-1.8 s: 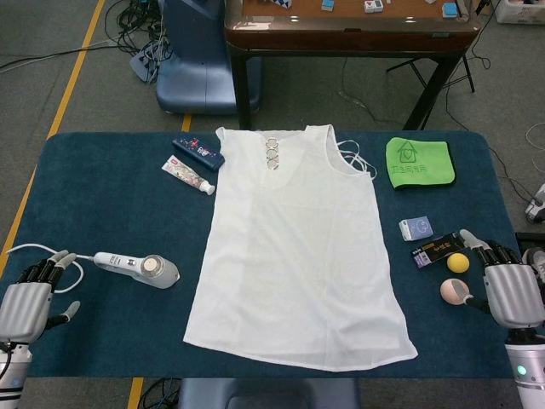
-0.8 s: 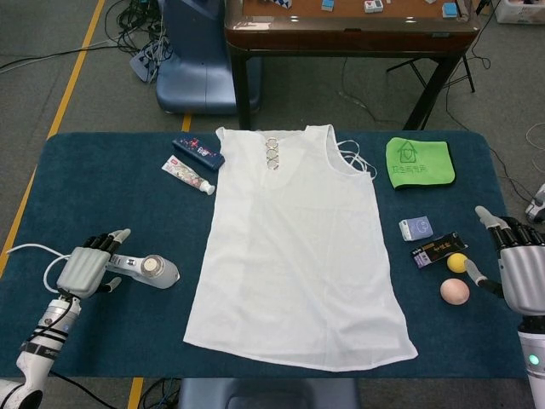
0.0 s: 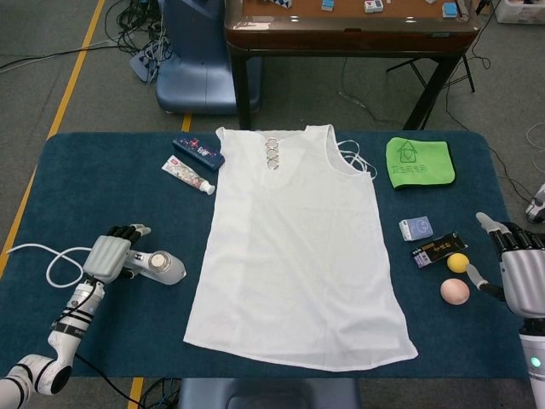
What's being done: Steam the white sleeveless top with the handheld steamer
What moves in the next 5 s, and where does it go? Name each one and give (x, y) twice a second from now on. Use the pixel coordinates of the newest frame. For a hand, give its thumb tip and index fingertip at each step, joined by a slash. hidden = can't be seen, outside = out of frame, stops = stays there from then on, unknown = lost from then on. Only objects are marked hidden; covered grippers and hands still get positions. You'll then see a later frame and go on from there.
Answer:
white handheld steamer: (146, 264) (153, 258) (157, 255) (159, 254) (157, 253) (156, 252) (160, 246) (204, 253) (236, 261) (241, 260) (256, 262)
left robot hand: (136, 272)/(149, 230) (143, 265)/(155, 237) (148, 262)/(155, 241) (149, 260)/(153, 241) (146, 260)/(147, 242) (144, 258)/(145, 241) (145, 255)/(146, 236) (191, 257)/(192, 240) (226, 264)/(229, 246) (233, 262)/(235, 245) (248, 265)/(251, 247)
right robot hand: (469, 267)/(479, 215) (471, 270)/(481, 219) (473, 272)/(483, 221) (473, 273)/(483, 223) (470, 274)/(478, 226) (457, 278)/(460, 230) (427, 284)/(421, 238) (377, 299)/(353, 270) (353, 319)/(328, 294) (346, 326)/(322, 302) (344, 335)/(320, 309)

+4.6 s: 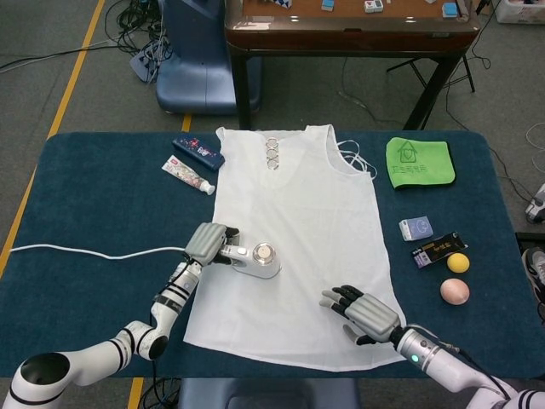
white handheld steamer: (241, 259) (260, 262) (257, 262) (230, 263) (244, 287) (233, 265) (221, 256) (233, 280) (235, 275) (219, 249) (197, 236)
left robot hand: (233, 262)/(236, 245) (252, 266)/(255, 248) (250, 265)/(253, 247) (222, 268)/(227, 250) (233, 290)/(242, 272) (225, 269)/(230, 251) (213, 260)/(216, 242) (223, 282)/(229, 264) (225, 277)/(231, 259) (211, 254)/(214, 236) (189, 242)/(189, 224)
right robot hand: (345, 326)/(321, 302) (343, 337)/(319, 311) (344, 337)/(320, 311) (347, 339)/(322, 313) (350, 340)/(325, 314) (350, 338)/(326, 312) (349, 339)/(324, 312) (350, 340)/(325, 314) (352, 339)/(328, 313) (352, 338)/(328, 311) (352, 332)/(329, 303)

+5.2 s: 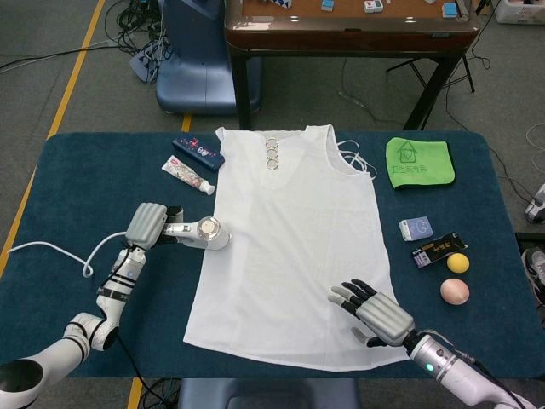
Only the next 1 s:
white handheld steamer: (190, 233) (149, 237) (143, 242)
left robot hand: (180, 241)/(180, 222) (139, 245)/(137, 227) (132, 252)/(135, 212)
right robot hand: (353, 329)/(330, 297) (380, 299)/(361, 250) (386, 300)/(369, 250)

